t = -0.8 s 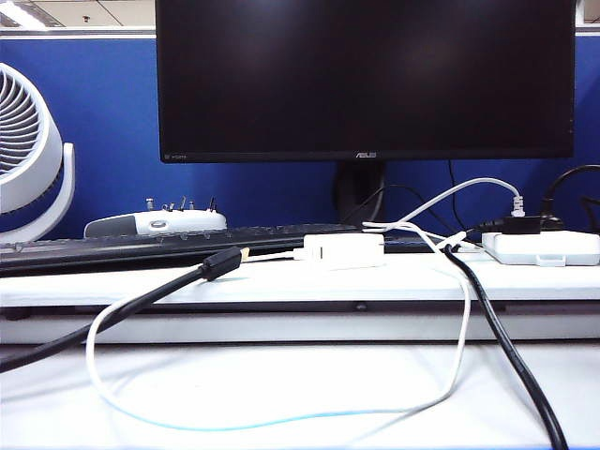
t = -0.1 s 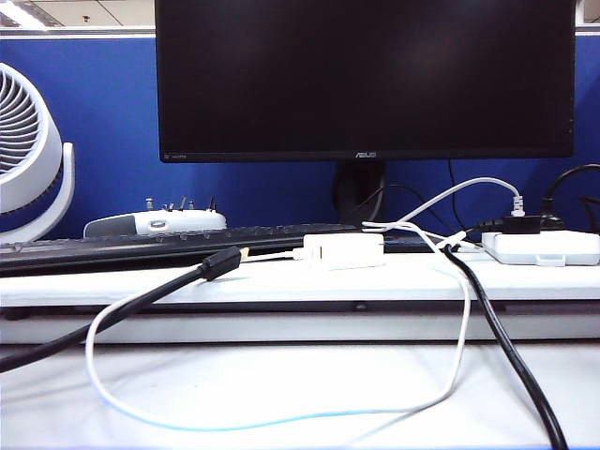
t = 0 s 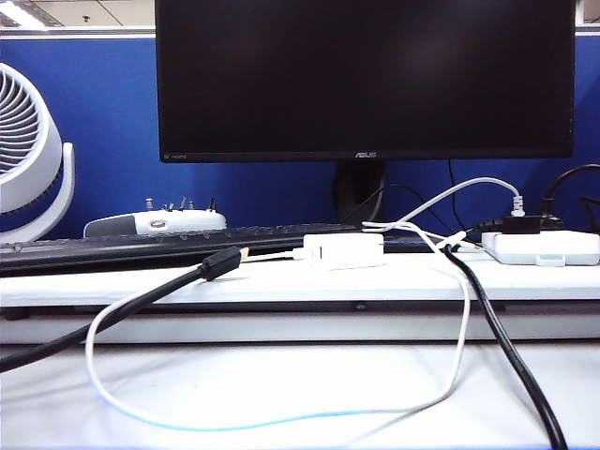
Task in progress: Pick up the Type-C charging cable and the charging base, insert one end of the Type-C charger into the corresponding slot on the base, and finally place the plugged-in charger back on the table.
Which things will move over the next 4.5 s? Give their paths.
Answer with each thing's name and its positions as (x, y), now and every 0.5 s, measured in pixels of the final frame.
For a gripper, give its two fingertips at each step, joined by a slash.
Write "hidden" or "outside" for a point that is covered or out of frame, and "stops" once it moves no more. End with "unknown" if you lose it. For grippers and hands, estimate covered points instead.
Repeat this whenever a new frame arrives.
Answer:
robot's left gripper: (44, 8)/(46, 5) (11, 126)/(14, 125) outside outside stops

